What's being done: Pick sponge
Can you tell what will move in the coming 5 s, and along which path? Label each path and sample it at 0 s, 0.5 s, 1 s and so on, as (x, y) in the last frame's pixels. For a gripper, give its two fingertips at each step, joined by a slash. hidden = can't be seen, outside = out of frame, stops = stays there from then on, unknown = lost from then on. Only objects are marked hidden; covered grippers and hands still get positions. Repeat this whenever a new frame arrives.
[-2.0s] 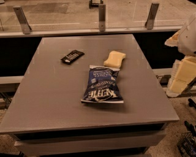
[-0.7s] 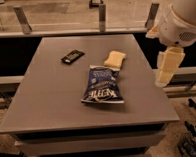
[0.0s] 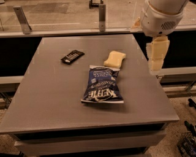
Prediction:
robot gripper: (131, 30)/(154, 74) (128, 29)/(153, 72) (119, 29)/(147, 69) (106, 30)/(140, 66) (99, 31)/(136, 62) (95, 32)/(132, 59) (90, 34)/(128, 56) (97, 33)/(133, 55) (101, 36)/(136, 55) (101, 42)/(137, 58) (98, 49)/(136, 60)

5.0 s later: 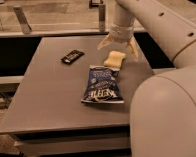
yellow and green sponge: (115, 59) (115, 59) (115, 59) (115, 59) (119, 59) stops
robot gripper: (98, 49)/(136, 60) (96, 56)/(135, 66) (97, 64)/(128, 72) (100, 67)/(122, 72) (109, 70)/(119, 71) (108, 70)/(119, 71) (108, 70)/(119, 71) (108, 69)/(118, 71) (106, 69)/(116, 71) (85, 34)/(120, 52) (74, 7)/(119, 31)

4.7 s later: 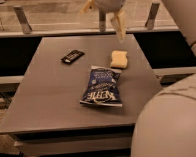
robot gripper: (79, 15)/(122, 42) (72, 4)/(118, 26) (72, 1)/(118, 23) (75, 1)/(121, 27) (85, 10)/(130, 31) (93, 20)/(138, 37) (99, 31)/(144, 44) (103, 42)/(147, 51) (101, 50)/(146, 56) (97, 54)/(142, 59) (93, 50)/(138, 57)

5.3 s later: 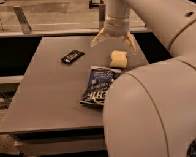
yellow and green sponge: (119, 59) (119, 59) (119, 59) (118, 59) (117, 59) (119, 59) (118, 57) (115, 56) (113, 57) (106, 64) (106, 64)
robot gripper: (91, 47)/(135, 54) (92, 49)/(134, 57) (95, 52)/(136, 60) (102, 59)/(131, 64) (110, 63)/(123, 65) (113, 62)/(119, 63) (113, 57)/(115, 58) (112, 51)/(114, 52) (111, 45)/(114, 45) (111, 37)/(113, 37) (110, 33)/(112, 33)

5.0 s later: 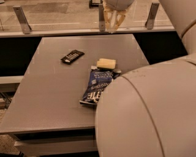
yellow and green sponge: (106, 64) (106, 64) (106, 64) (106, 64) (106, 64) (106, 64) (106, 64) (107, 64) (109, 63) (108, 60) (108, 54)
robot gripper: (110, 33)/(112, 33) (110, 38)/(112, 38) (104, 42)/(119, 43) (96, 46)/(128, 47) (88, 51)/(137, 52) (88, 58)/(136, 59) (88, 64)/(133, 64) (94, 69)/(125, 68) (100, 70)/(118, 69) (100, 65)/(116, 66) (99, 59)/(116, 60)

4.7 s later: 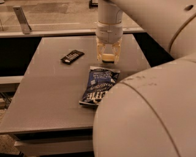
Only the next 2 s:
yellow and green sponge: (108, 58) (107, 52) (106, 46) (105, 40) (104, 35)
robot gripper: (100, 63)/(116, 64) (98, 57)/(116, 58) (97, 51)/(115, 52) (95, 45)/(113, 47) (94, 39)/(113, 41)

